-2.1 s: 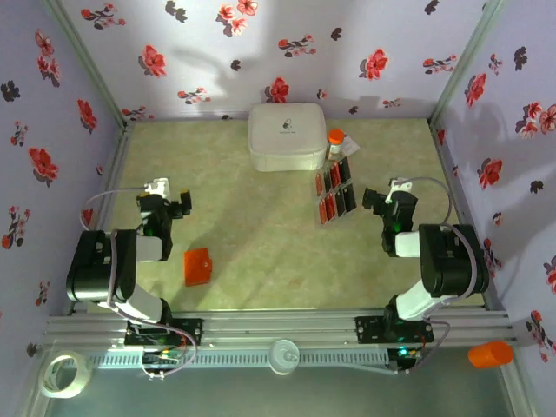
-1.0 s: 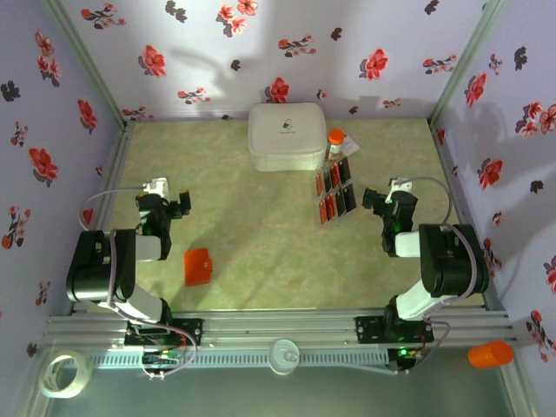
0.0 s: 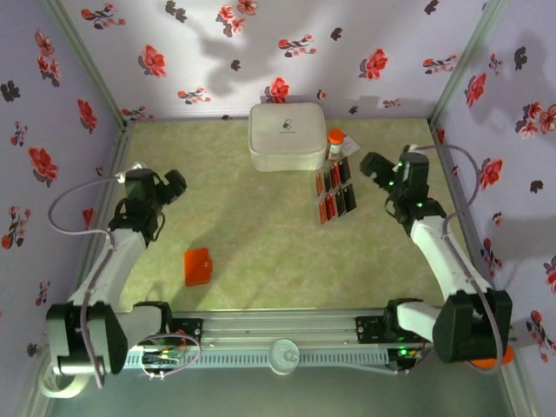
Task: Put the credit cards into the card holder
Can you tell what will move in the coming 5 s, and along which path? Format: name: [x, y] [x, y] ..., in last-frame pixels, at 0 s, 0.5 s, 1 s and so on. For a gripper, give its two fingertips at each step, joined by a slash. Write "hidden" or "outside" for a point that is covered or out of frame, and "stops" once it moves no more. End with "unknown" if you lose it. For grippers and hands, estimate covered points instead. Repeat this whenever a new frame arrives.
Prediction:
orange card holder: [197, 267] [197, 267] [197, 267] [197, 267] [197, 267] [197, 267] [194, 265] [215, 249] [235, 215] [252, 190] [250, 188]
robot's left gripper: [150, 196]/[175, 177] [173, 238]/[196, 218] [167, 223]/[193, 206] [162, 218]/[190, 203] [162, 218]/[189, 203] [162, 218]/[189, 203] [162, 218]/[190, 203] [163, 217]/[191, 202] [184, 205]/[206, 187] [216, 185]/[231, 167] [238, 177]/[249, 164]
robot's right gripper: [370, 159]/[393, 174] [263, 230]/[279, 230] [219, 253]/[229, 254] [211, 265]/[219, 268] [211, 272]/[218, 275] [208, 272]/[215, 275] [206, 272]/[207, 272] [230, 256]/[230, 256] [247, 218]/[247, 219] [265, 197]/[265, 197] [263, 194]/[263, 195]

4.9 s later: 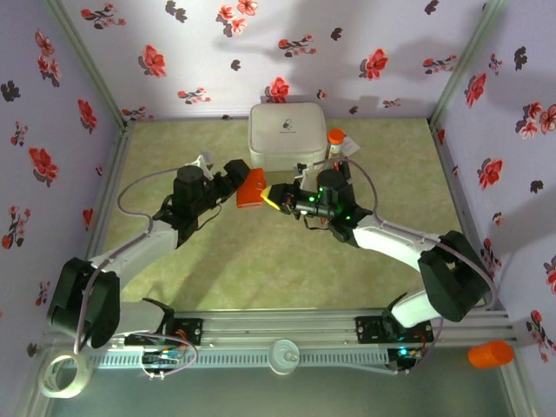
orange card holder: [250, 188] [251, 189] [252, 190] [253, 192] [255, 196] [254, 198] [255, 204] [252, 190] [247, 170] [251, 166] [252, 163]
robot's left gripper: [237, 180]/[249, 166] [243, 174]/[249, 166] [247, 177]/[252, 172] [251, 175]/[252, 174] [252, 179]/[253, 178] [251, 181]/[252, 180] [253, 187]/[255, 186] [245, 177]/[246, 175] [242, 151]/[242, 149] [244, 149]/[245, 148] [246, 147]/[246, 145]
robot's right gripper: [264, 194]/[264, 194] [265, 196]/[265, 196] [265, 197]/[266, 197] [269, 198]/[272, 203] [277, 186]/[292, 189] [259, 198]/[276, 197] [267, 204]/[268, 204] [295, 217]/[296, 218] [271, 160]/[289, 169] [259, 159]/[273, 168] [273, 170]/[278, 175]

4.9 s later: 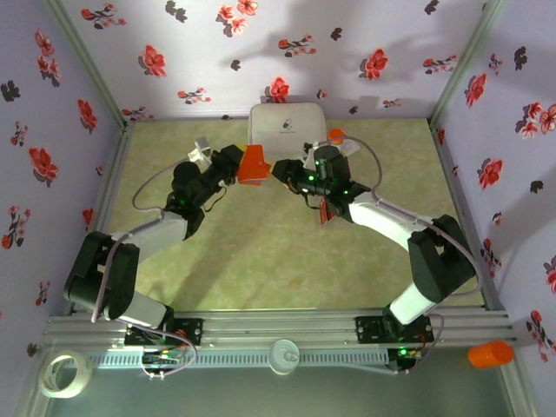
orange card holder: [252, 163] [255, 160] [256, 157] [257, 157] [258, 157] [258, 158] [256, 164] [258, 178] [260, 192] [260, 203] [261, 211]
robot's left gripper: [246, 148]/[246, 147] [249, 145]/[249, 143] [250, 142]/[250, 140] [251, 142]/[251, 140] [251, 140]/[251, 139] [252, 140]/[252, 139] [252, 147]/[252, 138] [238, 159]/[249, 144] [234, 171]/[262, 164] [231, 191]/[263, 194] [223, 197]/[255, 202]
robot's right gripper: [272, 169]/[277, 175] [270, 162]/[274, 168] [269, 154]/[271, 160] [270, 158]/[270, 163] [269, 156]/[269, 161] [266, 155]/[266, 158] [266, 158]/[266, 159] [270, 174]/[270, 174] [266, 195]/[266, 196] [267, 203]/[267, 204] [271, 207]/[271, 207]

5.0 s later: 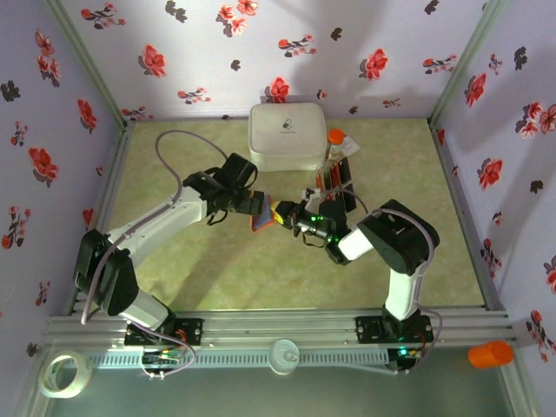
orange card holder: [261, 210] [260, 218] [258, 227] [256, 230] [256, 230] [255, 232] stops
robot's left gripper: [223, 197]/[255, 202] [219, 204]/[250, 211] [216, 213]/[245, 223] [214, 219]/[242, 231] [223, 213]/[250, 227] [224, 215]/[250, 230] [224, 216]/[250, 230] [224, 216]/[250, 230] [224, 216]/[250, 230] [216, 218]/[245, 227] [213, 228]/[242, 234]
robot's right gripper: [271, 207]/[271, 208] [274, 214]/[274, 214] [276, 223]/[276, 224] [276, 225]/[277, 226] [276, 226]/[276, 227] [275, 225]/[278, 231] [283, 225]/[285, 226] [275, 229]/[276, 229] [272, 234]/[272, 235] [276, 238]/[276, 238] [276, 237]/[276, 238]

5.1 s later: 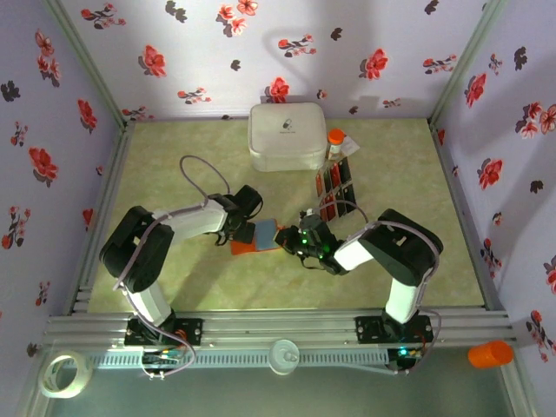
robot's left gripper: [213, 228]/[242, 235] [235, 209]/[266, 207] [255, 232]/[280, 222] [242, 235]/[267, 225] [238, 242]/[263, 234] stops
robot's right gripper: [276, 238]/[276, 238] [275, 237]/[276, 237] [275, 237]/[275, 238] [273, 241]/[273, 241] [275, 238]/[275, 239] [279, 227]/[280, 228] [279, 218]/[286, 221] [271, 215]/[282, 218] [283, 227]/[283, 227] [291, 237]/[292, 237] [290, 232]/[293, 233]

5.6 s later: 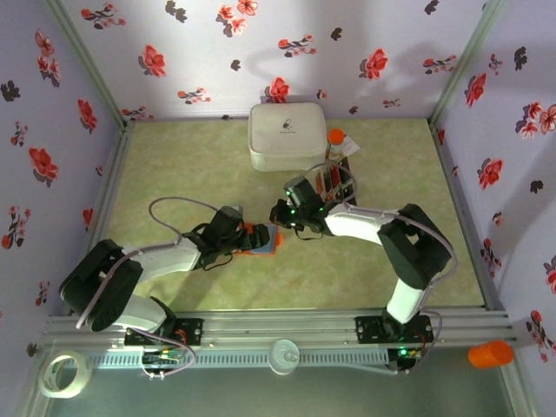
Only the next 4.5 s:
robot's left gripper: [240, 241]/[266, 235] [239, 241]/[265, 235] [235, 240]/[262, 237] [234, 241]/[260, 238] [235, 240]/[250, 239] [237, 239]/[249, 237] [237, 239]/[249, 238] [237, 238]/[252, 237] [220, 231]/[248, 225] [206, 230]/[233, 220]
robot's right gripper: [272, 217]/[273, 217] [270, 228]/[271, 229] [271, 229]/[271, 230] [264, 228]/[264, 228] [263, 227]/[264, 228] [261, 223]/[269, 227] [261, 224]/[271, 228] [256, 222]/[262, 225] [245, 218]/[255, 225] [232, 217]/[242, 224]

